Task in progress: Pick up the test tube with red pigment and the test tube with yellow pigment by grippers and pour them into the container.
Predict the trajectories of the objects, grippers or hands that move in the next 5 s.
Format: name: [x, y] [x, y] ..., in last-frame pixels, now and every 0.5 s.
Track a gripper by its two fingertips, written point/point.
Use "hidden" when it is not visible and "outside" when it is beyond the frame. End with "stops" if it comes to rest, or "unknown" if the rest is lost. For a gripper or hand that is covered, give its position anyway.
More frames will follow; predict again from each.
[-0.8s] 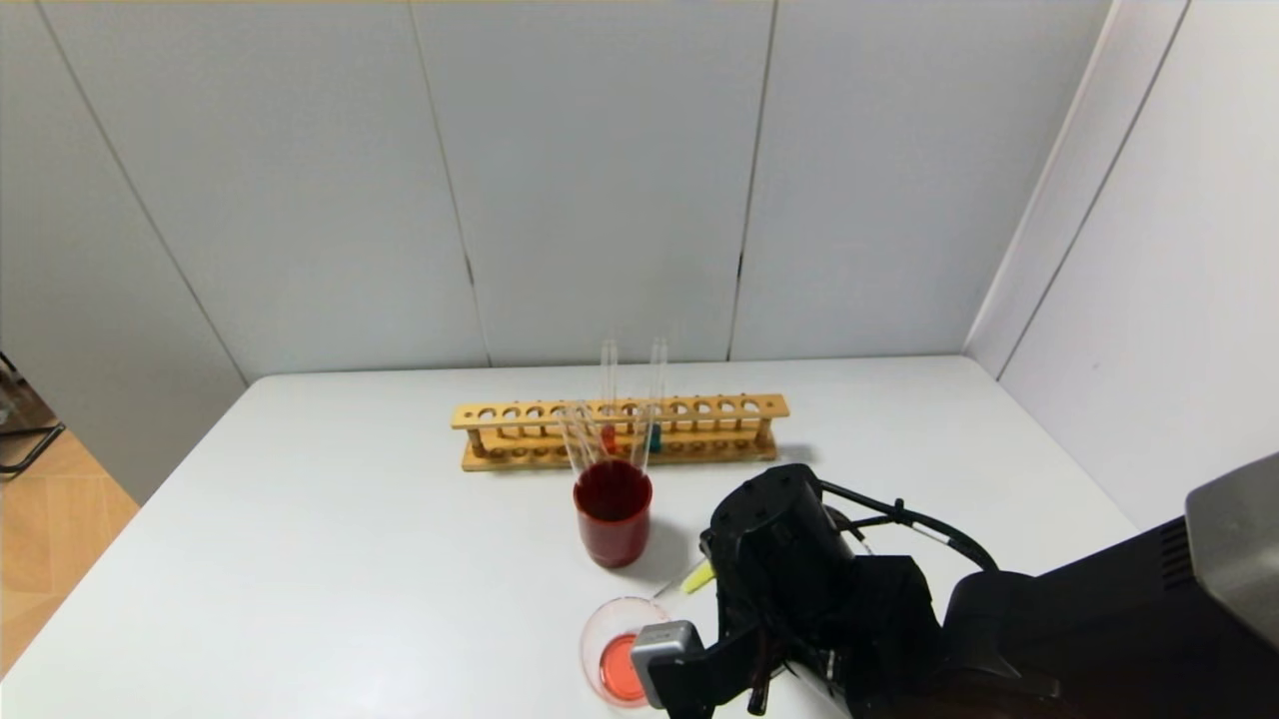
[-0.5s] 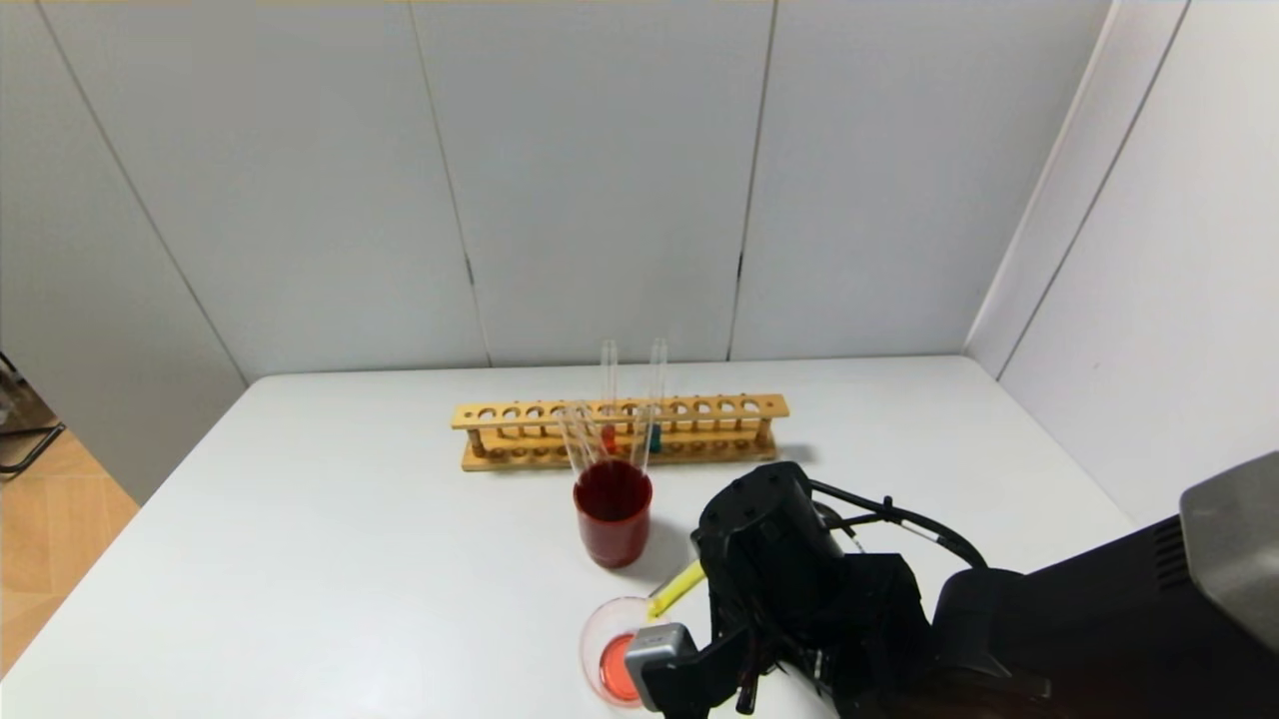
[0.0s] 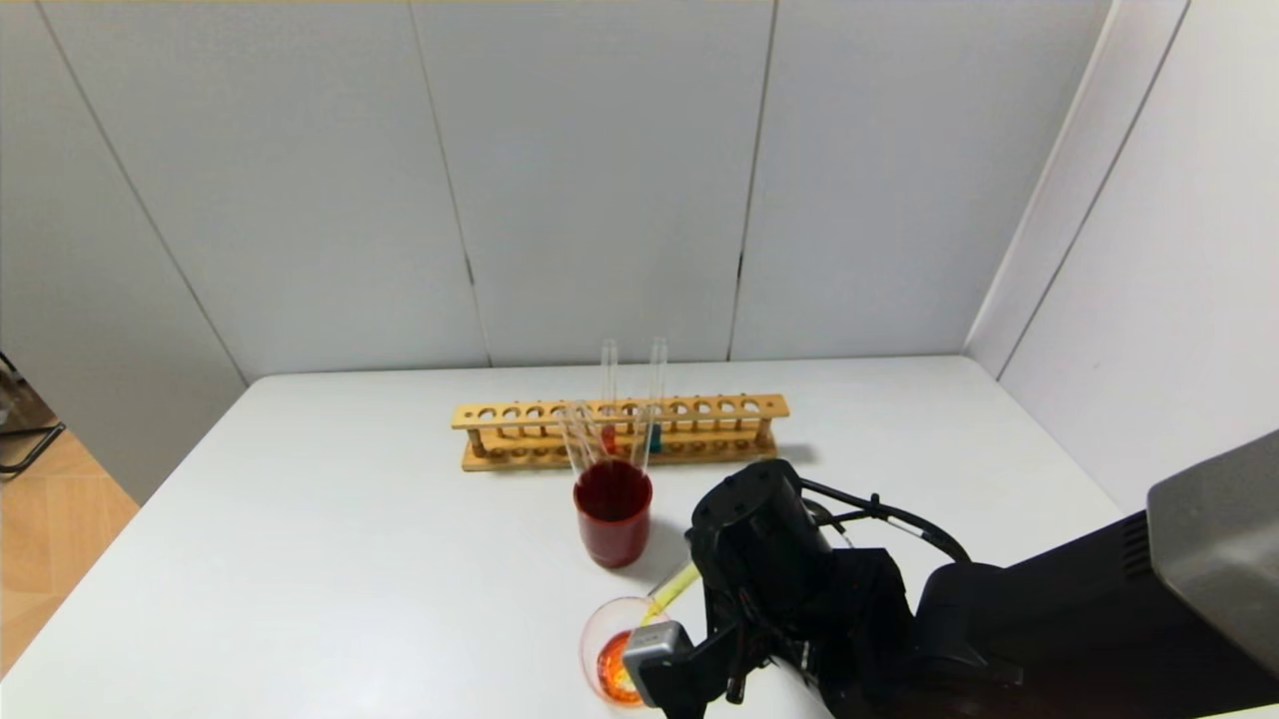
glass test tube with yellow pigment: [727, 543] [720, 534] [713, 528] [706, 523] [694, 514] [632, 477] [602, 439] [624, 439] [624, 439] [622, 449] [620, 465]
robot's right gripper: [707, 552]/[699, 537] [706, 540]/[697, 526] [703, 531]/[693, 518] [695, 531]/[685, 519] [685, 519]/[676, 505] [610, 496]/[614, 477] [593, 364]/[612, 358] [609, 421]/[626, 416] [614, 423]/[630, 418] [612, 433]/[627, 429] [605, 455]/[624, 449]

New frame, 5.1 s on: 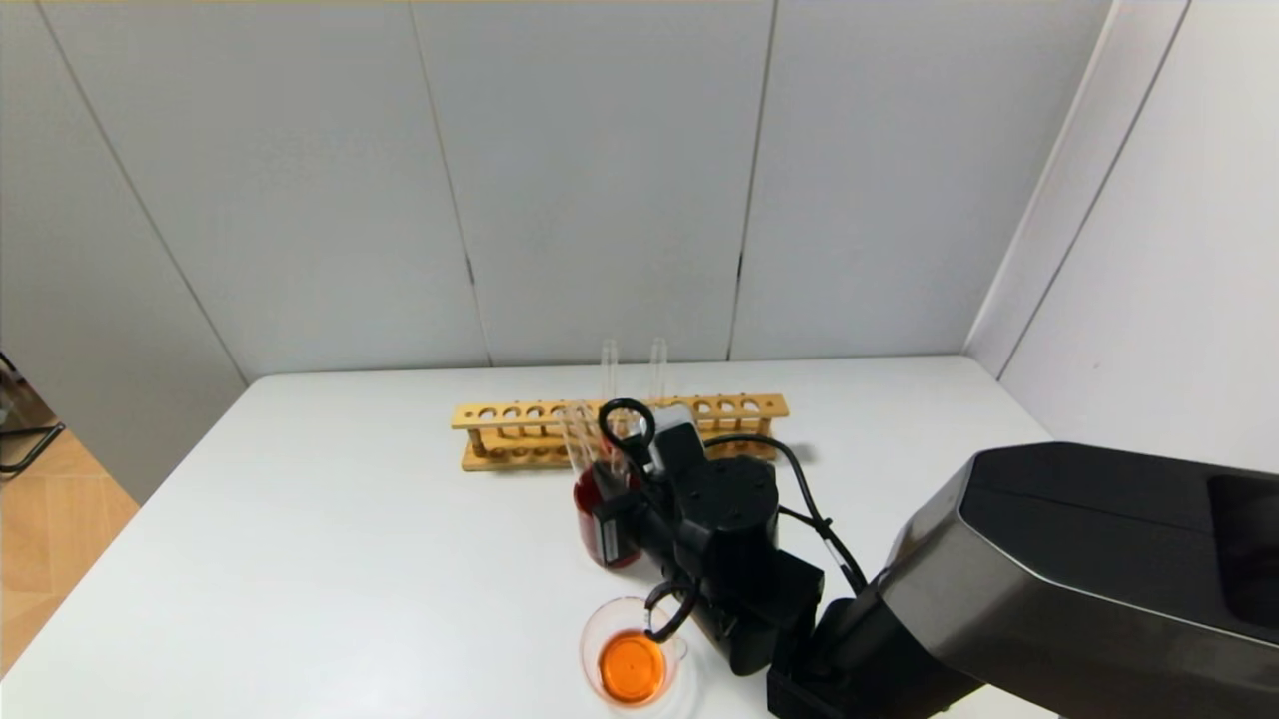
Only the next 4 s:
robot's right gripper: [601, 463]/[628, 454] [571, 479]/[654, 449] [607, 355]/[715, 322] [1120, 20]/outside outside outside outside outside outside

